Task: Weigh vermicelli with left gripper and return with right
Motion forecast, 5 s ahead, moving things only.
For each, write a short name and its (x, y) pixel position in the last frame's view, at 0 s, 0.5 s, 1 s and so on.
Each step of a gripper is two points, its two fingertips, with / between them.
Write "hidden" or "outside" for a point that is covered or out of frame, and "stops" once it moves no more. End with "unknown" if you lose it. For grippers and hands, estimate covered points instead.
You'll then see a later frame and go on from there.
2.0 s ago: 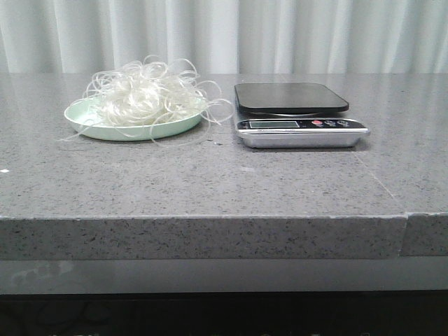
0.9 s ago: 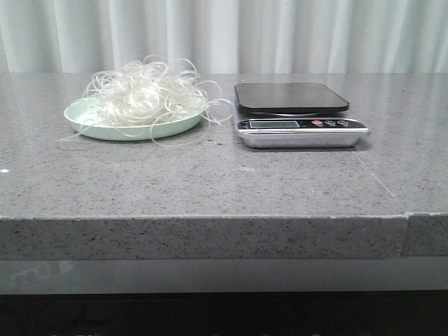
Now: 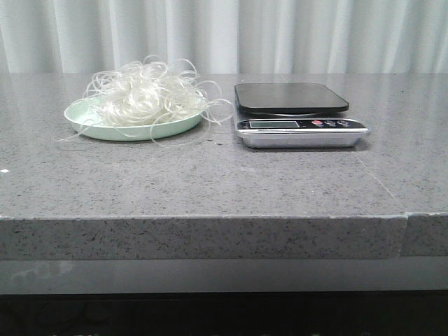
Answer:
white vermicelli bundle: (146, 97) (146, 97) (146, 97) (146, 97) (146, 97) (146, 97) (146, 97) (147, 100) (147, 99) (161, 58) (214, 5)
left gripper: outside outside outside outside outside (65, 48)/(120, 58) (120, 90)/(167, 104) (137, 102)/(162, 111) (143, 104)/(155, 109) (150, 41)/(162, 45) outside

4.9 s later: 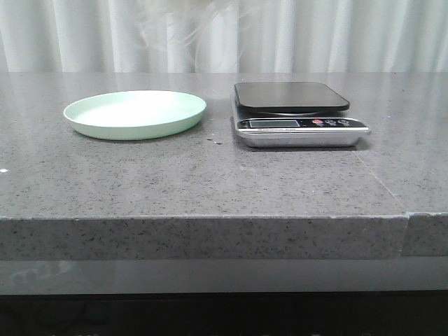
white vermicelli bundle: (195, 6) (278, 13) (292, 54) (292, 65) (292, 70) (292, 75) stops
left gripper: outside outside (292, 10)/(303, 12) (288, 29)/(299, 34) outside outside outside outside outside outside outside

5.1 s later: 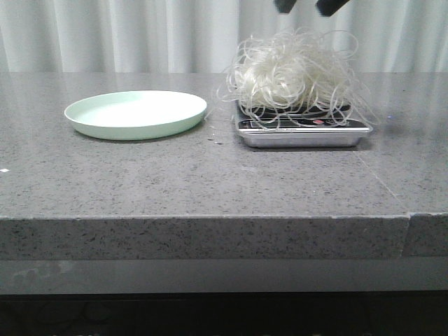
white vermicelli bundle: (293, 77) (292, 80) (271, 69) (217, 34) (177, 28) (158, 61) (138, 94) stops
right gripper: (283, 13)/(323, 15) (279, 44)/(307, 44) (277, 63)/(297, 62) outside outside outside (112, 32)/(159, 34) outside outside outside outside

